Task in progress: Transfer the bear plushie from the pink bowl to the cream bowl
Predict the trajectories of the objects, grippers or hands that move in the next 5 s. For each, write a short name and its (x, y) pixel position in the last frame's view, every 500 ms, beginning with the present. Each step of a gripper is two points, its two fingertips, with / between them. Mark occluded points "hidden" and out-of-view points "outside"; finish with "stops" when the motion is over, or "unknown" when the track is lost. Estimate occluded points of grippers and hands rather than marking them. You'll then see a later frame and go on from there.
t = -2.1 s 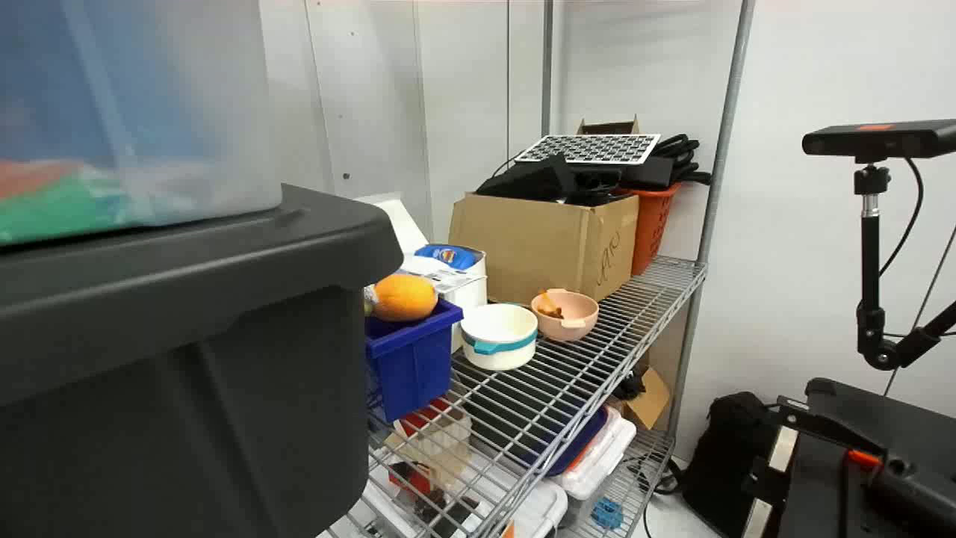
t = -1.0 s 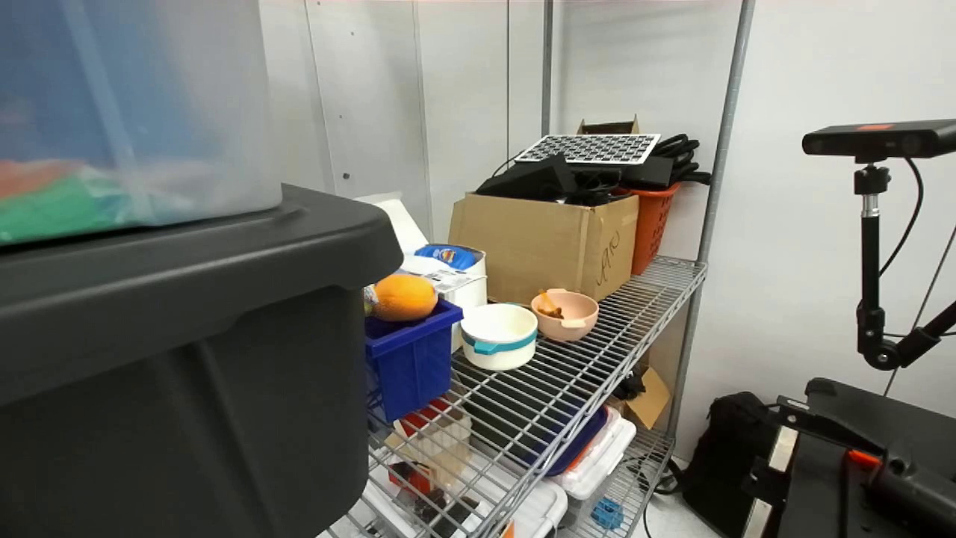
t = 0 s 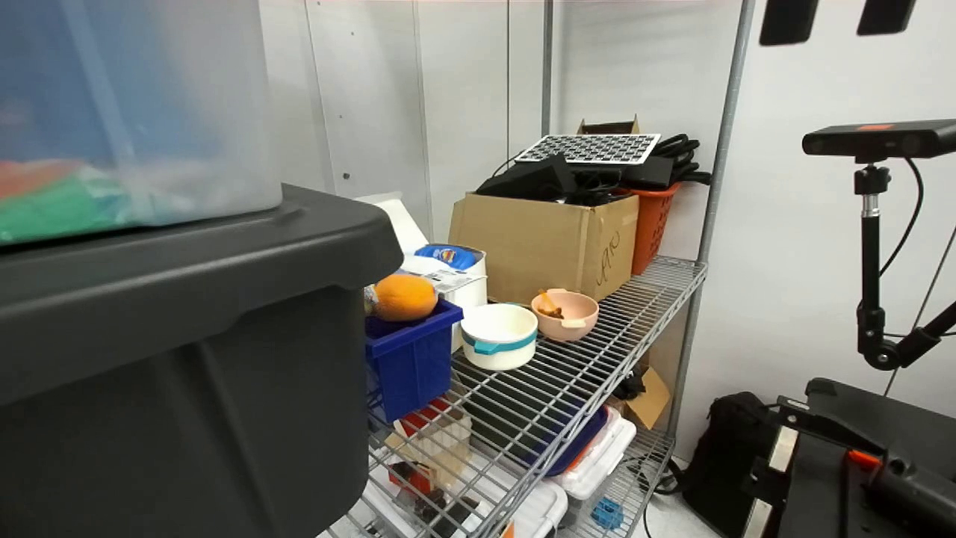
gripper: (878, 30)/(787, 41) (802, 107)/(722, 125) (756, 161)/(684, 181) (746, 198)/(682, 221) (743, 199)/(679, 222) (743, 200)/(679, 222) (734, 200)/(670, 223) (707, 212)/(642, 233) (693, 234)/(630, 256) (686, 238)/(630, 258) (684, 237)/(630, 256)

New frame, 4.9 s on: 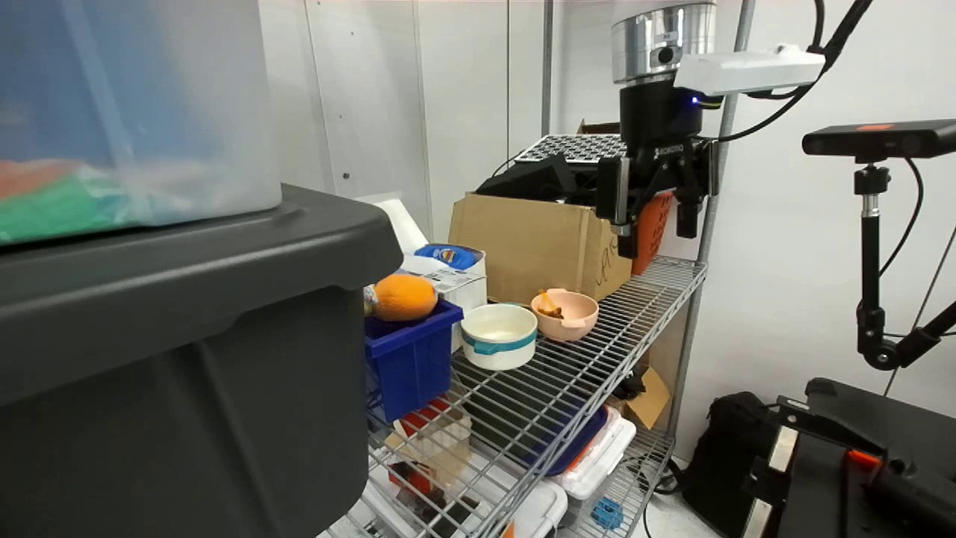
gripper: (684, 237)/(630, 256) (686, 238)/(632, 258) (677, 266)/(623, 290) (643, 303)/(590, 330) (643, 306)/(590, 333) (631, 314)/(580, 343) (611, 305)/(564, 331) (609, 297)/(565, 320) (587, 289)/(545, 309) (582, 282)/(540, 300) (589, 284)/(548, 301)

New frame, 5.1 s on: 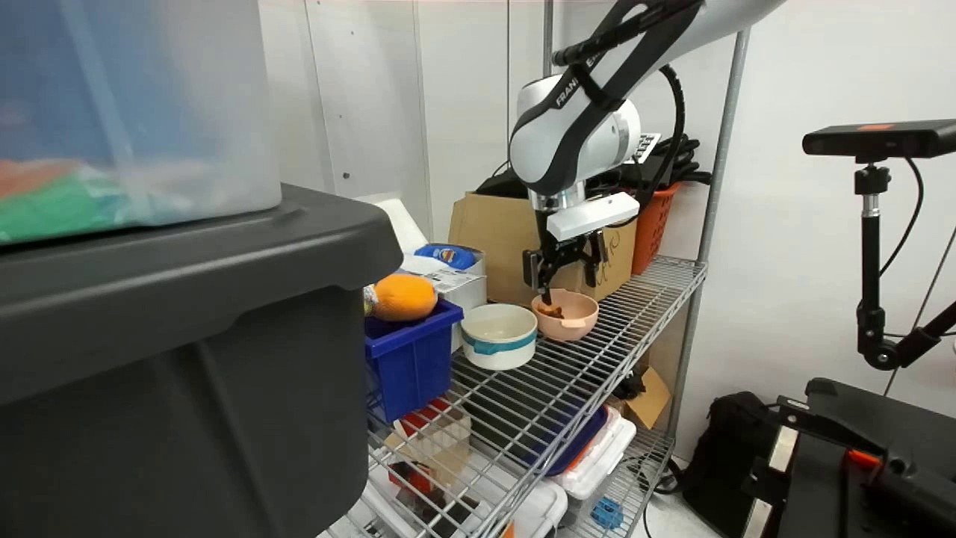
gripper: (590, 286)/(550, 303) (593, 312)/(552, 331) (592, 314)/(550, 334) (583, 317)/(554, 329) (567, 317)/(563, 319) (558, 307)/(558, 307) (553, 291)/(549, 292) (565, 284)/(537, 293) (575, 279)/(532, 293) (577, 285)/(534, 300) (581, 290)/(538, 305)

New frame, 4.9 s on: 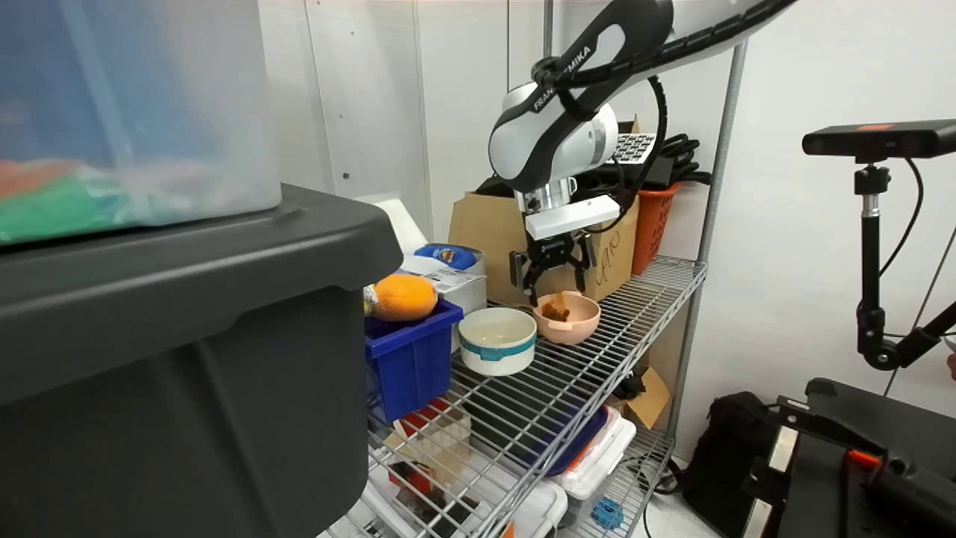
brown bear plushie: (556, 309) (554, 309) (559, 311) (562, 309) (564, 309) (570, 313) (568, 313) (556, 303) (539, 288) (514, 293) (500, 312)
gripper: (580, 290)/(537, 304) (582, 294)/(539, 309) (584, 299)/(541, 314) (587, 299)/(544, 314) (581, 307)/(555, 316) (572, 312)/(570, 313) (570, 310)/(569, 311) (556, 293)/(555, 293) (542, 277)/(540, 277) (518, 270)/(513, 271) (508, 273)/(498, 276)

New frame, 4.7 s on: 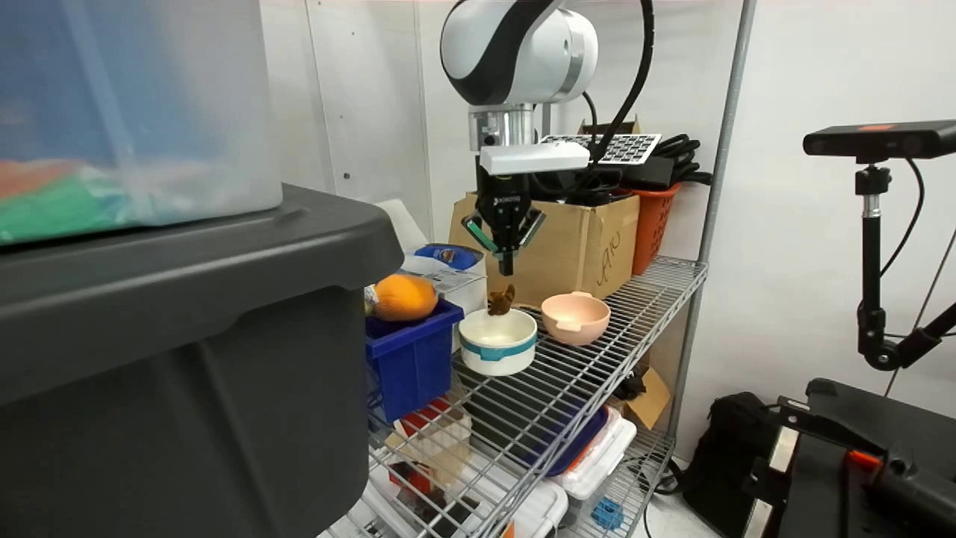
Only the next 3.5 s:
brown bear plushie: (500, 302) (500, 321) (499, 341) stops
gripper: (508, 273)/(507, 273) (516, 271)/(491, 276) (534, 262)/(482, 273) (547, 260)/(495, 272) (573, 243)/(521, 254) (601, 245)/(547, 257) (639, 245)/(582, 260) (682, 227)/(625, 241)

